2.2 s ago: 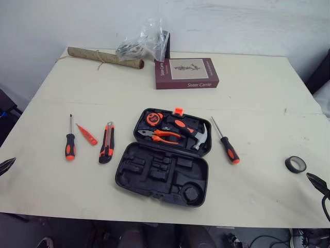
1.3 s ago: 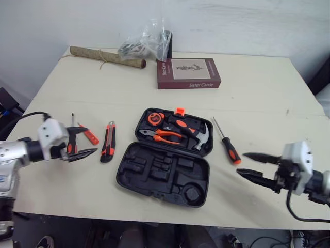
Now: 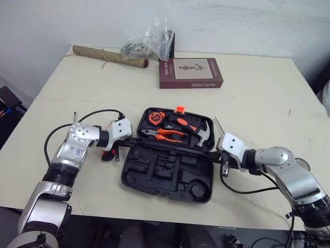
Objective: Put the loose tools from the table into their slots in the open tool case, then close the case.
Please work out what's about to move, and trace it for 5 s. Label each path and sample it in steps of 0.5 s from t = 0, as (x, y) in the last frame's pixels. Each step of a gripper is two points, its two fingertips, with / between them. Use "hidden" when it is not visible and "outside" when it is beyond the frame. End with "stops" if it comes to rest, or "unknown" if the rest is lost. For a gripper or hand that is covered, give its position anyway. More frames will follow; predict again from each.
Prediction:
black and orange Phillips screwdriver: (74, 140) (72, 140) (71, 140) (72, 142) (70, 142) (67, 141) (65, 141) (73, 126) (133, 131) (162, 154) (164, 157)
left gripper: (141, 140)/(141, 142) (129, 143)/(129, 146) (116, 146)/(115, 148) outside (4, 138)/(26, 148) (23, 141)/(41, 148) (42, 145)/(56, 148) (67, 133)/(76, 136) (122, 132)/(125, 139) (149, 151)/(148, 157) (153, 154)/(151, 160)
right gripper: (205, 153)/(205, 156) (214, 151)/(214, 154) (240, 154)/(236, 159) (307, 157)/(288, 173) (278, 141)/(263, 160) (262, 135)/(249, 158) (246, 130)/(236, 157) (238, 125)/(229, 154) (253, 136)/(242, 163) (256, 145)/(245, 172) (256, 145)/(244, 171)

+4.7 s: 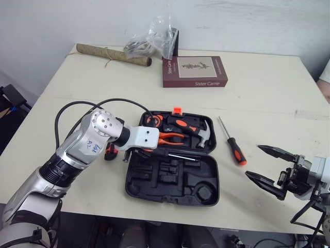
left gripper: (152, 152)/(150, 158) (153, 155)/(151, 162) (155, 155)/(153, 162) (155, 153)/(153, 160) (156, 148)/(154, 158) (160, 143)/(158, 152) (160, 137)/(160, 141) (149, 129)/(151, 137) (138, 120)/(142, 134) (61, 130)/(77, 143) (53, 131)/(71, 148)
right gripper: (256, 146)/(245, 173) (256, 145)/(244, 171) (254, 143)/(241, 169) (250, 142)/(237, 168) (248, 143)/(235, 169) (247, 144)/(235, 171) (254, 145)/(240, 170) (271, 150)/(254, 173) (289, 155)/(268, 175) outside (291, 152)/(271, 165)

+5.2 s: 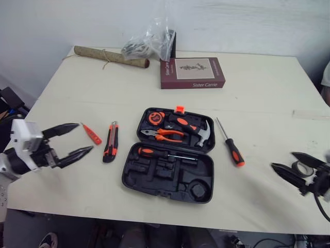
black and orange flathead screwdriver: (232, 147) (234, 146) (234, 142) (224, 138) (186, 168) (183, 164) (184, 165) (184, 166) (183, 166) (182, 166) (179, 167)
left gripper: (79, 125)/(94, 147) (110, 133)/(120, 160) (135, 139)/(140, 170) (137, 143)/(139, 176) (128, 149)/(132, 180) (128, 149)/(132, 181) (127, 150)/(132, 181) (126, 151)/(131, 181) (126, 148)/(131, 179) (128, 146)/(133, 176) (127, 145)/(133, 175)
right gripper: (291, 152)/(271, 165) (264, 154)/(250, 162) (245, 150)/(234, 155) (236, 144)/(226, 151) (198, 167)/(195, 176) (194, 163)/(192, 171) (198, 163)/(195, 173) (203, 157)/(200, 172) (180, 155)/(180, 159) (175, 157)/(174, 160) (172, 157)/(172, 161)

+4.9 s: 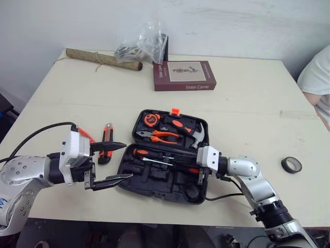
black plastic tool case: (165, 156) (165, 156) (166, 156) (165, 156) (168, 156) (168, 156) (169, 156) stops
orange voltage tester pen: (87, 136) (87, 135) (88, 135) (88, 135) (91, 134) (90, 134) (92, 133) (94, 132) (95, 131) (94, 130) (91, 130)
black and orange utility knife: (106, 144) (107, 144) (107, 144) (107, 144) (110, 142) (109, 142) (111, 142) stops
left gripper: (127, 145)/(133, 175) (127, 145)/(133, 175) (126, 146)/(133, 175) (126, 146)/(133, 176) (115, 148)/(122, 174) (33, 152)/(43, 168) (18, 139)/(38, 141) (59, 134)/(81, 130) (84, 136)/(102, 132) (88, 137)/(102, 134) (87, 137)/(96, 136)
right gripper: (173, 158)/(172, 161) (171, 157)/(170, 161) (169, 161)/(168, 164) (169, 163)/(169, 166) (183, 152)/(183, 161) (271, 157)/(257, 172) (275, 143)/(261, 163) (241, 126)/(230, 152) (227, 120)/(217, 149) (222, 118)/(213, 147) (220, 117)/(210, 146)

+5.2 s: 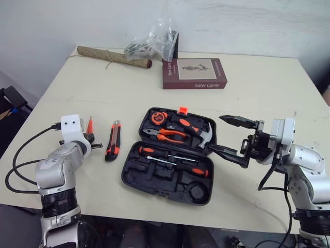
orange voltage tester pen: (89, 130) (109, 142) (148, 161) (154, 161) (153, 164) stops
left gripper: (85, 136)/(93, 136) (103, 145)/(109, 148) (141, 157)/(145, 167) (145, 158)/(143, 164) (145, 159)/(143, 166) (145, 158)/(142, 168) (149, 158)/(147, 169) (154, 163)/(154, 165) (142, 160)/(142, 164) (78, 131)/(88, 144) (49, 138)/(69, 150)
right gripper: (219, 117)/(208, 146) (219, 128)/(211, 158) (222, 146)/(218, 178) (220, 156)/(218, 189) (220, 157)/(218, 190) (222, 157)/(220, 190) (222, 155)/(219, 186) (222, 151)/(218, 182) (230, 151)/(224, 180) (300, 158)/(282, 180) (304, 162)/(284, 182)

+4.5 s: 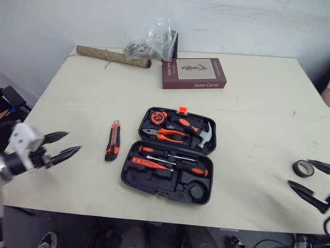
black plastic tool case: (170, 156) (171, 156) (172, 156) (173, 156) (170, 156) (170, 156) (172, 156) (174, 156) (175, 156) stops
black and orange flathead screwdriver: (183, 166) (184, 167) (184, 167) (185, 167) (183, 167) (183, 167) (185, 167) (187, 167) (188, 167) stops
orange voltage tester pen: (150, 164) (151, 164) (152, 164) (152, 164) (150, 164) (150, 164) (152, 164) (154, 164) (155, 164) stops
black and orange utility knife: (113, 141) (114, 141) (116, 140) (117, 139) (115, 141) (124, 150) (138, 163) (153, 175) (159, 180) (161, 181) (163, 182)
left gripper: (69, 133)/(81, 147) (48, 138)/(69, 151) (76, 143)/(99, 146) (108, 145)/(127, 142) (109, 144)/(123, 143) (118, 150)/(127, 152) (133, 161)/(136, 166) (147, 171)/(145, 180) (155, 174)/(151, 187) (160, 174)/(157, 190) (165, 175)/(162, 192)
right gripper: (308, 160)/(288, 181) (304, 162)/(283, 182) (272, 155)/(257, 178) (245, 149)/(234, 176) (240, 145)/(229, 173) (238, 149)/(229, 178) (237, 159)/(231, 189) (236, 168)/(232, 200) (237, 173)/(234, 205) (239, 175)/(235, 207) (241, 176)/(237, 209)

